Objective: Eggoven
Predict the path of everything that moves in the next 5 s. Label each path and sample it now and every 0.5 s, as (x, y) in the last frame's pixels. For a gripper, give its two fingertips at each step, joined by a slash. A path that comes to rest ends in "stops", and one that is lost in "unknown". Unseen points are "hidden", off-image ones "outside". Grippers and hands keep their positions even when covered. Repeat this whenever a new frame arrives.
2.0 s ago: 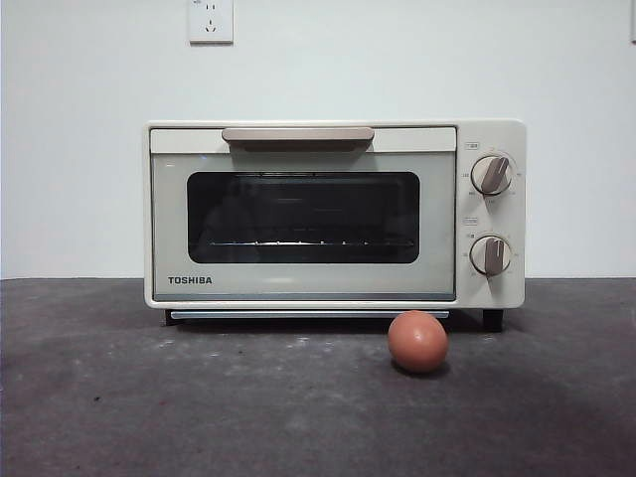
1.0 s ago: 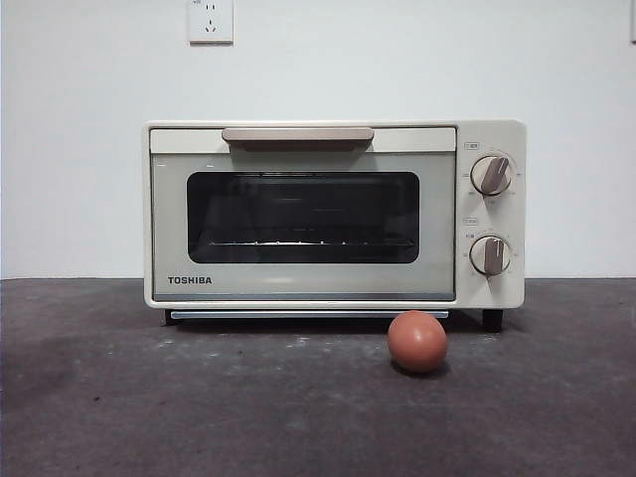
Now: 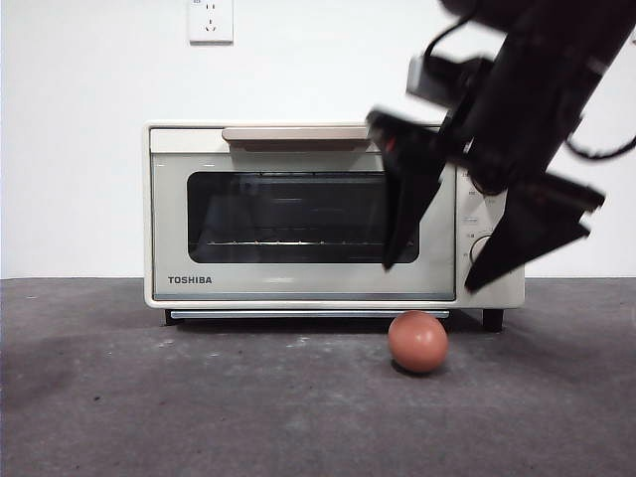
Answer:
brown egg: (417, 342) (419, 342) (427, 303) (438, 197) (580, 2) hidden hidden hidden hidden (526, 41) (367, 160)
oven door with glass window: (303, 214) (303, 214) (303, 214) (303, 214) (303, 214) (303, 214) (303, 214) (300, 217) (295, 312) (295, 326) (295, 326)
left gripper: outside outside outside (48, 22)/(53, 14) (236, 58)/(240, 52) (276, 109)/(281, 103) (296, 130)/(301, 124) (349, 148)/(355, 142) (373, 196)/(382, 188) (299, 46)/(306, 39) outside
right gripper: (387, 268)/(469, 290) (374, 334)/(446, 344) (390, 321)/(451, 324) (395, 217)/(466, 215) (537, 0)/(592, 25) outside outside outside outside (490, 43)/(538, 55) (331, 166)/(386, 178)

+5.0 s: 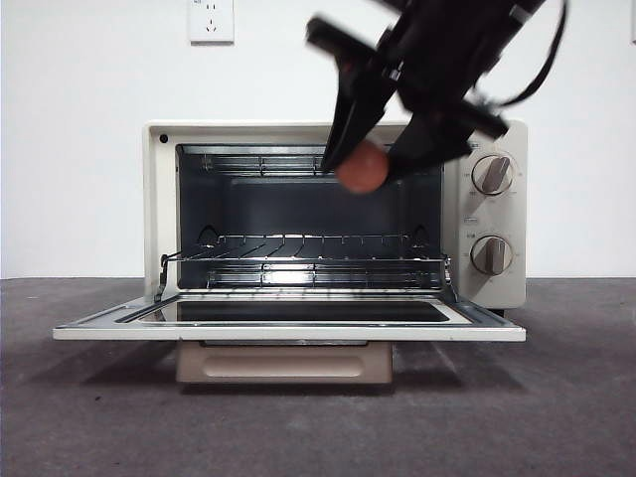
brown egg: (361, 165) (353, 214) (357, 233) (359, 234) (359, 234) (359, 234) (359, 234) (360, 233) (362, 230) (357, 226) (356, 224)
oven door with glass window: (295, 326) (295, 326) (295, 326) (295, 326) (295, 326) (295, 326) (295, 326) (296, 325) (300, 304) (303, 239) (304, 214)
left gripper: outside outside outside outside outside (27, 138)/(33, 131) (78, 301)/(84, 294) (107, 347)/(113, 340) (120, 325)/(125, 317) (147, 241)/(150, 234) (164, 192)/(165, 185)
right gripper: (325, 171)/(380, 183) (323, 220)/(372, 232) (326, 239)/(376, 248) (322, 238)/(379, 249) (329, 194)/(381, 210) (422, 0)/(472, 3) outside outside outside outside outside

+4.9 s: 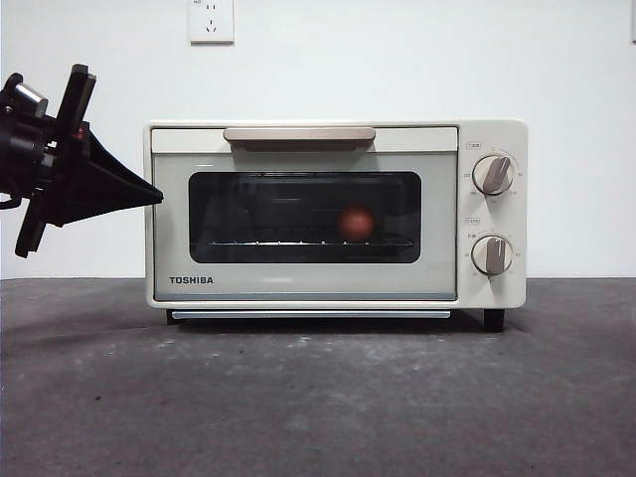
left gripper: (160, 202)/(162, 195) (176, 152)/(178, 144) (130, 66)/(134, 57) (107, 48)/(111, 38) (103, 47)/(108, 37) (73, 15)/(77, 12) outside outside outside outside outside

